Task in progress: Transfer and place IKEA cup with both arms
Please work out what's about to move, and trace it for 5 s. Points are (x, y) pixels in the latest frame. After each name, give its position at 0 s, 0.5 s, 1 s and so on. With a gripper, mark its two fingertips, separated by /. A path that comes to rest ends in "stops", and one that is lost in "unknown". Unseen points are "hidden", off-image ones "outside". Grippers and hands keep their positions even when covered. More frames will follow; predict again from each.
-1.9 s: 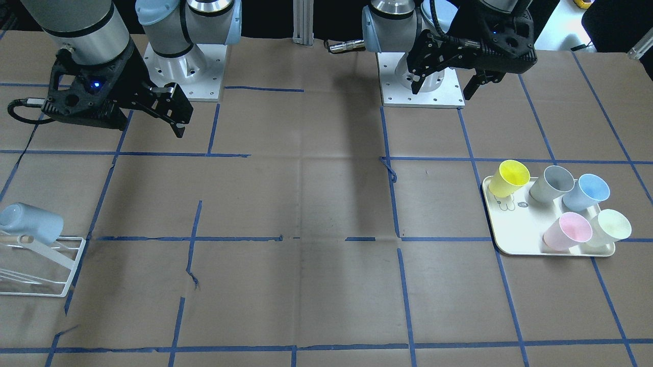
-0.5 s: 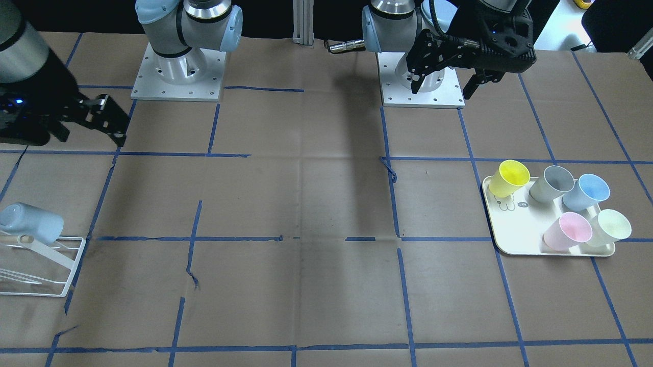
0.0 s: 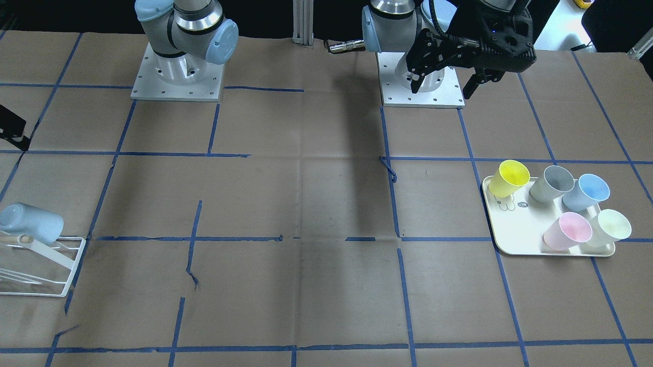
light blue cup: (31, 222) (31, 222) (31, 222) (31, 222) (31, 222) (30, 222) (30, 222) (30, 222) (20, 204) (9, 182) (68, 153)
robot's right gripper: (30, 146)/outside (16, 181)/outside (32, 202)/outside (37, 211)/outside (43, 211)/outside (45, 212)/(2, 215) (40, 212)/(4, 215) (37, 212)/(5, 214) (26, 197)/outside (9, 163)/outside (39, 128)/(4, 137)

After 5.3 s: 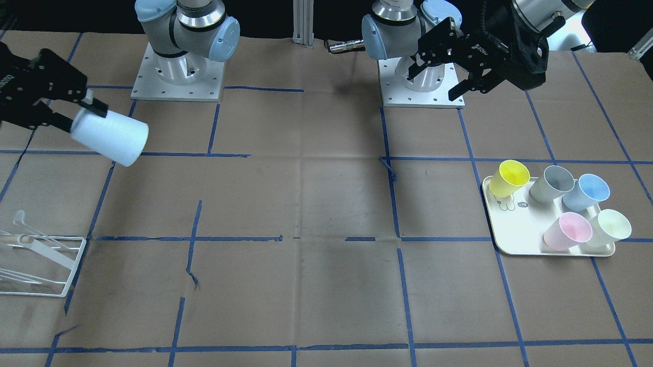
light blue cup: (110, 136) (240, 126) (302, 118) (321, 113) (321, 113) (323, 114) (331, 118) (361, 134) (391, 149) (458, 180) (507, 206)
robot's left gripper: (446, 97)/(410, 76) (425, 98)/(406, 66) (403, 109)/(396, 74) (376, 109)/(371, 69) (351, 112)/(343, 71) (329, 102)/(325, 86) (329, 98)/(328, 96) (331, 95)/(330, 93) (377, 127)/(377, 126) (454, 179)/(453, 179) (502, 204)/(500, 204)
robot's right gripper: (104, 114)/(79, 130) (235, 104)/(225, 128) (297, 99)/(294, 122) (306, 96)/(303, 119) (306, 95)/(303, 118) (306, 96)/(304, 118) (303, 90)/(300, 120) (295, 93)/(291, 126) (258, 120)/(240, 146) (236, 144)/(195, 155) (195, 149)/(143, 149)

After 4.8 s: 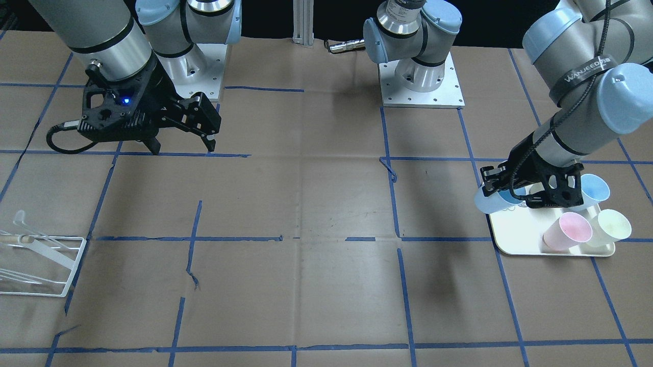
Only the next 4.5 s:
light blue cup: (498, 199) (518, 214) stops
robot's left gripper: (485, 193)/(484, 193) (513, 215)/(512, 215) (511, 221)/(510, 221) (511, 222)/(509, 222) (515, 222)/(505, 223) (531, 212)/(496, 215) (511, 182)/(470, 185) (469, 144)/(421, 145) (456, 119)/(406, 117) (456, 116)/(406, 114)
robot's right gripper: (212, 148)/(162, 151) (187, 148)/(134, 145) (177, 141)/(125, 134) (176, 137)/(125, 130) stops

